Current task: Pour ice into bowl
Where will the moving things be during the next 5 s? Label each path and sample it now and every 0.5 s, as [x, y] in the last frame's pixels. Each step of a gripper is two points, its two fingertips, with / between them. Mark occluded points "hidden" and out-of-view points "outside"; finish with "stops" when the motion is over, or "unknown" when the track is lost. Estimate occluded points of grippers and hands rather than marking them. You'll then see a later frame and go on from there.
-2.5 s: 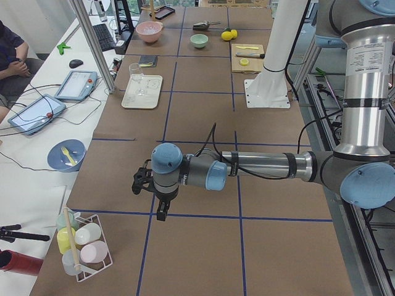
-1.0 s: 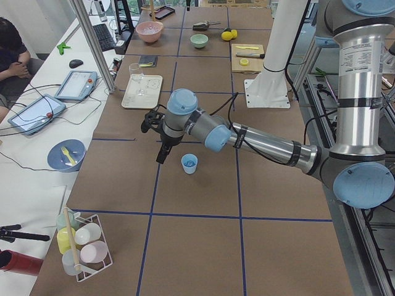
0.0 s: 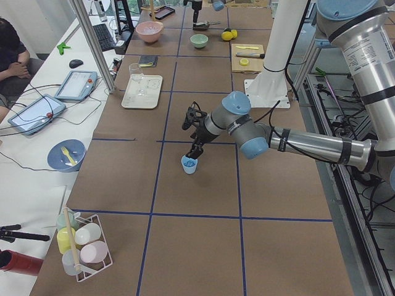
green bowl: [199, 41] [199, 41] [199, 41] [201, 40] [198, 40] [193, 39] [192, 56] [192, 72] [191, 85] [190, 98] [191, 104]
robot's left gripper: [187, 157]/[192, 139] [189, 156]/[193, 139] [189, 155]/[193, 139] [190, 155]/[194, 139] [191, 154]/[194, 138] [195, 155]/[198, 139] [199, 158]/[201, 143] [202, 165]/[203, 150] [202, 165]/[203, 150] [201, 168]/[202, 153] [201, 170]/[202, 156]
robot's right gripper: [195, 28]/[196, 23] [199, 36]/[200, 31] [202, 40]/[203, 35] [203, 41]/[203, 39] [204, 38]/[204, 38] [196, 37]/[196, 37] [194, 55]/[194, 55] [197, 76]/[198, 76] [190, 93]/[191, 93] [192, 99]/[192, 98] [198, 102]/[198, 101]

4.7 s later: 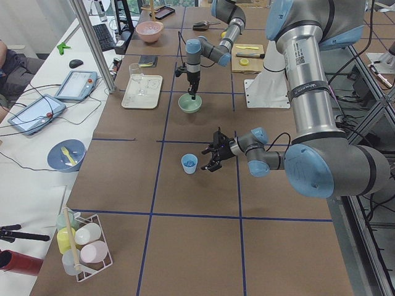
light blue cup: [189, 163] [189, 163] [189, 163] [189, 163] [189, 163] [187, 161] [184, 157] [181, 153] [179, 143] [177, 132] [176, 121]
ice cubes: [189, 163] [189, 163] [189, 163] [189, 163] [189, 163] [187, 161] [184, 157] [181, 152] hidden hidden hidden
robot's left gripper: [201, 168]/[202, 154] [200, 170]/[201, 156] [200, 172]/[200, 158] [196, 173]/[197, 159] [189, 169]/[190, 155] [187, 172]/[188, 158] [184, 172]/[186, 160] [178, 160]/[181, 151] [174, 149]/[178, 141] [172, 133]/[177, 128] [171, 125]/[177, 121]
robot's right gripper: [194, 100]/[194, 99] [198, 102]/[199, 101] [197, 103]/[201, 97] [192, 97]/[197, 90] [186, 84]/[191, 77] [185, 79]/[189, 72] [185, 79]/[189, 71] [185, 76]/[189, 69] [192, 67]/[194, 61] [194, 64]/[196, 58] [194, 63]/[197, 57]

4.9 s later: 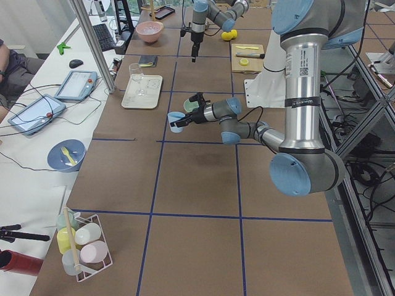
light blue cup: [176, 121] [181, 115] [186, 109] [189, 106] [191, 103] [192, 101] [191, 102] [190, 103] [190, 102] [190, 100] [191, 98]
robot's left gripper: [171, 125]/[177, 121] [176, 122]/[181, 116] [182, 114]/[186, 109] [186, 110]/[189, 108] [188, 104]/[192, 106] [187, 99]/[190, 106] [186, 97]/[189, 107] stops

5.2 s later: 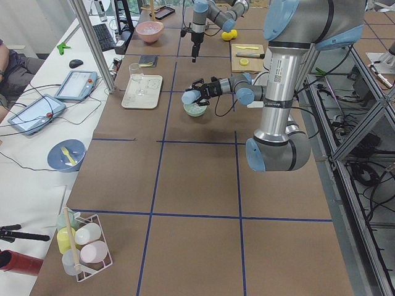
light blue cup: [191, 97] [190, 93] [184, 102] [178, 113] [177, 126] [178, 139] [179, 151] [184, 157] [186, 161] stops
robot's left gripper: [185, 92]/[189, 103] [185, 89]/[190, 98] [178, 96]/[186, 102] [171, 112]/[180, 114] [173, 130]/[181, 129] [176, 148]/[182, 141] [175, 157]/[179, 147] [182, 164]/[185, 154] [183, 168]/[185, 157] [183, 169]/[186, 157] [185, 168]/[189, 154]

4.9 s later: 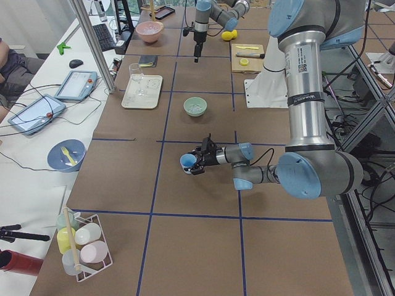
green bowl: [195, 107] [195, 107] [195, 107] [195, 107] [195, 107] [196, 106] [197, 105] [194, 84] [194, 65] [193, 48] [193, 33]
ice cubes: [195, 110] [195, 110] [195, 110] [195, 110] [195, 110] hidden hidden [194, 83] [194, 68] [193, 51] [193, 35]
robot's left gripper: [185, 169]/[188, 155] [189, 162]/[194, 148] [188, 157]/[195, 145] [177, 158]/[187, 147] [167, 155]/[178, 144] [160, 154]/[170, 144] [152, 154]/[163, 143] [151, 162]/[164, 150] [158, 184]/[169, 167] [169, 197]/[177, 177] [169, 197]/[177, 177]
robot's right gripper: [197, 63]/[199, 58] [199, 66]/[201, 60] [202, 75]/[204, 69] [195, 89]/[198, 82] [194, 100]/[196, 93] [197, 104]/[198, 99] [198, 101]/[198, 100] [196, 84]/[196, 84] [194, 56]/[194, 55] [190, 37]/[190, 37] [194, 30]/[194, 30]

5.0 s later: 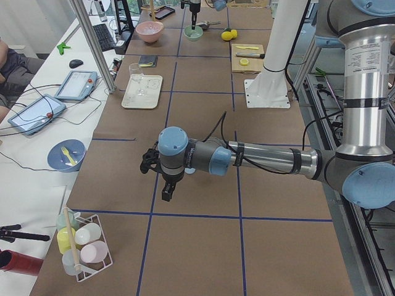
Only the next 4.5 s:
green bowl: [193, 33] [194, 35] [195, 37] [195, 38] stops
robot's left gripper: [169, 197]/[177, 177] [169, 197]/[177, 177] [169, 198]/[177, 178] [168, 199]/[176, 179] [168, 199]/[176, 179] [166, 196]/[175, 177] [166, 197]/[175, 177] [172, 204]/[179, 183] [174, 209]/[181, 188] [175, 215]/[181, 193]
robot's right gripper: [194, 30]/[194, 30] [196, 33]/[196, 33] [196, 35]/[197, 34] [197, 36]/[197, 35] [196, 33]/[197, 29] [194, 20]/[193, 15] [197, 4]/outside [201, 1]/outside stops

